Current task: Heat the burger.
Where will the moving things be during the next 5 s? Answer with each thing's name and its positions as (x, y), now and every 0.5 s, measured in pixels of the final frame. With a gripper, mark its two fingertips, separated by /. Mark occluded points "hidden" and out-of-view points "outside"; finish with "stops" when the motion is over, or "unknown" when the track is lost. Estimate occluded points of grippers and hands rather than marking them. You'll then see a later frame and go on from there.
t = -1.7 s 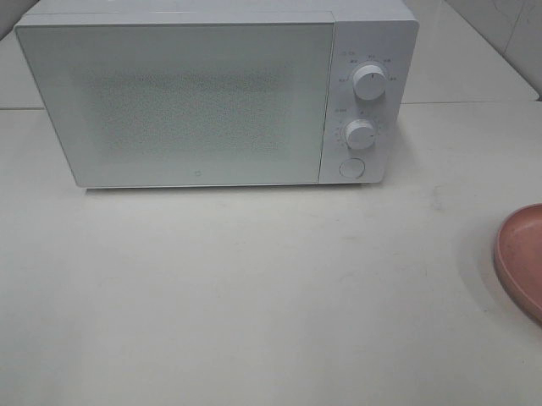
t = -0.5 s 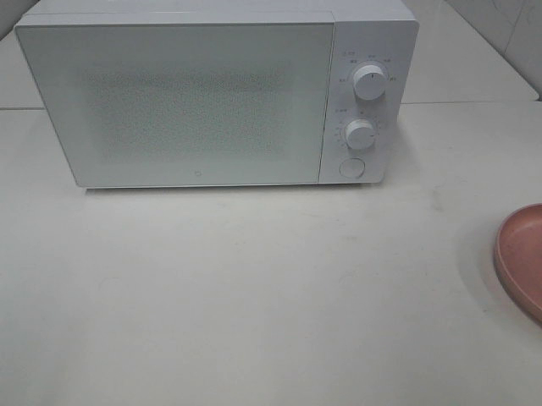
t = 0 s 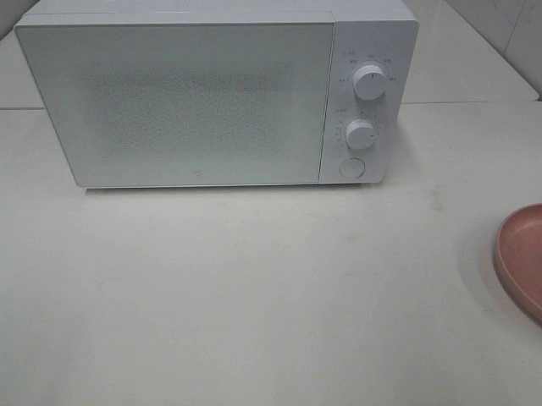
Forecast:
black robot gripper: outside outside outside (517, 127)/(526, 125) (499, 140)/(509, 139) (447, 164)/(458, 164) (411, 179)/(421, 180) (393, 183)/(402, 185) (399, 186)/(405, 191) (409, 191)/(411, 200) (405, 195)/(407, 204)

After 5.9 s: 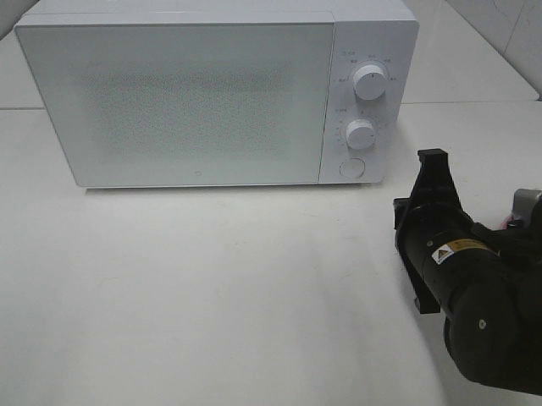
white microwave door: (184, 103) (184, 103) (184, 103) (184, 104) (183, 108) (182, 113) (157, 149) (128, 174) (124, 177) stops
black robot gripper: (399, 201)/(400, 211) (382, 188)/(383, 198) (366, 175)/(366, 184) (352, 165)/(352, 172) (351, 163)/(351, 171) (349, 162)/(349, 169) (349, 161)/(349, 169) (350, 161)/(350, 169) (354, 170)/(352, 178) (359, 189)/(354, 200) (384, 224)/(379, 233)

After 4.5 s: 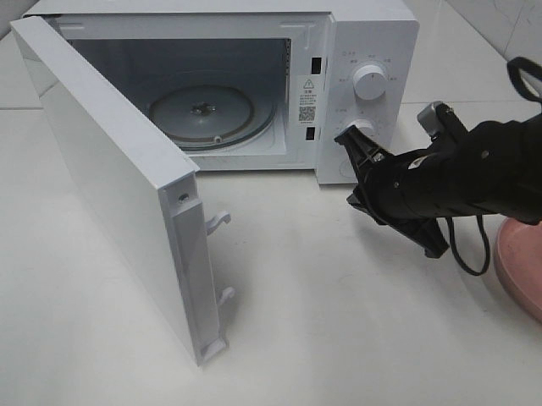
black robot gripper: (359, 189)/(354, 200) (384, 224)/(379, 233) (438, 254)/(463, 252) (494, 256)/(528, 253) (526, 262)/(540, 254) (516, 269)/(540, 256) (496, 282)/(540, 266) (484, 297)/(537, 279) (472, 305)/(526, 288) (480, 296)/(521, 284) (499, 294)/(517, 284)

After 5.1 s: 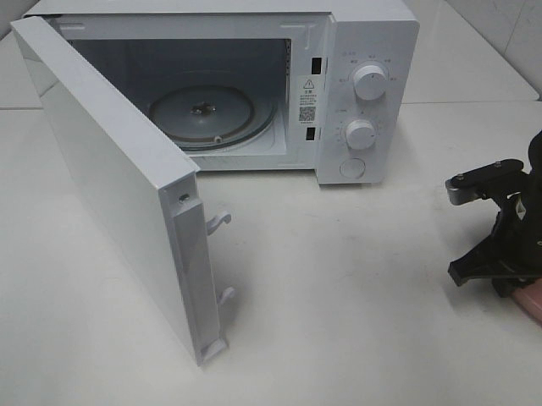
pink plate: (532, 262) (540, 272) hidden hidden hidden hidden hidden hidden (513, 196) (477, 192) (441, 191)
burger: hidden hidden hidden hidden hidden hidden hidden hidden (530, 158) (489, 147) (442, 139)
black robot gripper: (503, 293)/(517, 284) (534, 306)/(540, 297) (540, 306)/(540, 297) (540, 309)/(540, 299) outside outside outside outside (540, 230)/(540, 219) (524, 230)/(524, 219) (499, 234)/(500, 223)

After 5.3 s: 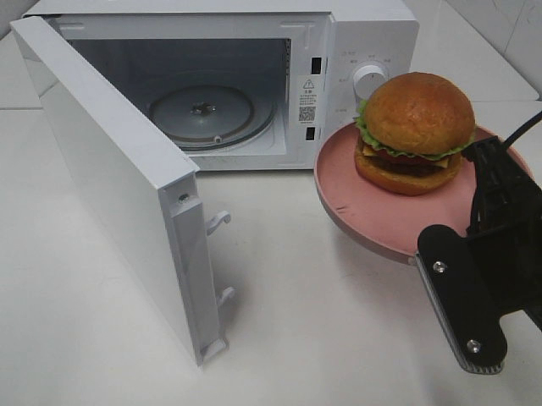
pink plate: (419, 190) (388, 200) (359, 204) (333, 199) (307, 195) (269, 178) (242, 167) (225, 153) (210, 138) (200, 124) (193, 113)
burger: (414, 134) (380, 145) (349, 151) (320, 149) (291, 148) (255, 130) (233, 123) (219, 111) (206, 101) (197, 90) (192, 80)
black robot gripper: (484, 236)/(485, 225) (462, 244)/(464, 233) (439, 244)/(441, 233) (413, 231)/(416, 220) (388, 217)/(390, 207) (343, 195)/(346, 186) (307, 179)/(310, 170) (281, 160)/(282, 152) (256, 142)/(258, 134) (240, 130)/(241, 121) (230, 122)/(232, 113)

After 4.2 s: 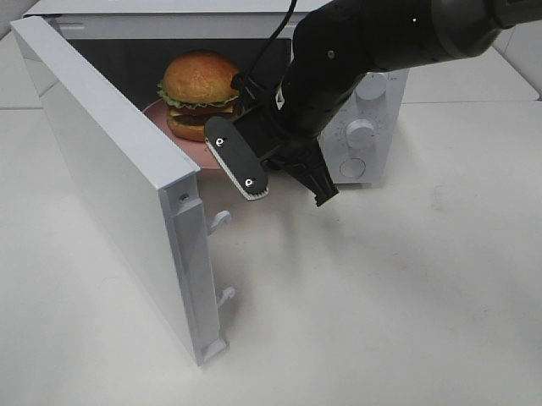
pink plate: (204, 131) (198, 120) (191, 110) (190, 108) (193, 112) stops
burger: (201, 96) (196, 86) (190, 77) (190, 75) (192, 79) stops
black robot gripper: (246, 135)/(248, 127) (236, 127)/(238, 119) (227, 119)/(228, 110) (220, 121)/(221, 112) (221, 137)/(221, 118) (229, 150)/(227, 109) (244, 154)/(241, 93) (282, 154)/(279, 86) (330, 171)/(329, 97) (407, 214)/(436, 142) outside

